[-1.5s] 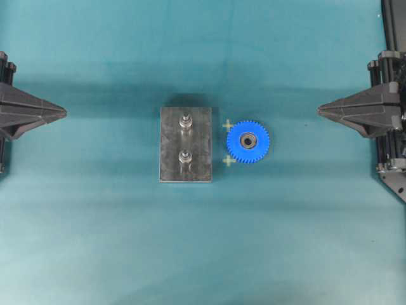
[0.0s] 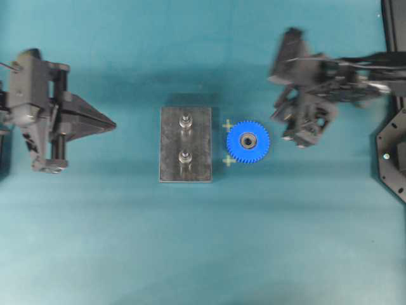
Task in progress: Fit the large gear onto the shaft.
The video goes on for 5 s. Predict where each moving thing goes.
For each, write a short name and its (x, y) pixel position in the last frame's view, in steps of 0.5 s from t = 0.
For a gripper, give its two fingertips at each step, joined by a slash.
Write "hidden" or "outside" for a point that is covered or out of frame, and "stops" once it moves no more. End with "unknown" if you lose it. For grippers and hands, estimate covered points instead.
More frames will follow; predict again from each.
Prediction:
large blue gear: (248, 142) (248, 142) (248, 142) (248, 142) (248, 142) (246, 137) (231, 130) (211, 123) (191, 116) (185, 114) (185, 115)
left gripper: (116, 124)/(116, 126) (123, 123)/(123, 126) (128, 125)/(128, 128) (131, 126)/(131, 129) (132, 126)/(132, 129) (133, 127)/(133, 130) (134, 130)/(134, 133) (134, 133)/(134, 136) (134, 136)/(134, 139) stops
right gripper: (273, 118)/(285, 136) (250, 124)/(253, 141) (247, 129)/(249, 142) (248, 131)/(249, 142) (249, 131)/(249, 142) (247, 127)/(247, 137) (232, 120)/(232, 130) (212, 113)/(212, 124) (192, 106)/(192, 117) (186, 104)/(186, 115) (186, 105)/(186, 115)

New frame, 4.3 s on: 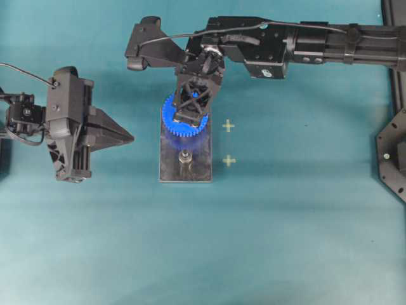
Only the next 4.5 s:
left gripper: (134, 137)/(134, 140) (133, 137)/(133, 140) (132, 137)/(132, 139) (129, 137)/(129, 140) (129, 137)/(129, 140) (129, 137)/(129, 140) stops
right gripper: (186, 104)/(186, 115) (186, 104)/(186, 115) (187, 105)/(187, 116) (186, 105)/(186, 116) (186, 107)/(187, 118) (186, 109)/(186, 120) (181, 110)/(181, 122) (177, 112)/(177, 124) (174, 114)/(174, 126) (161, 101)/(160, 113)

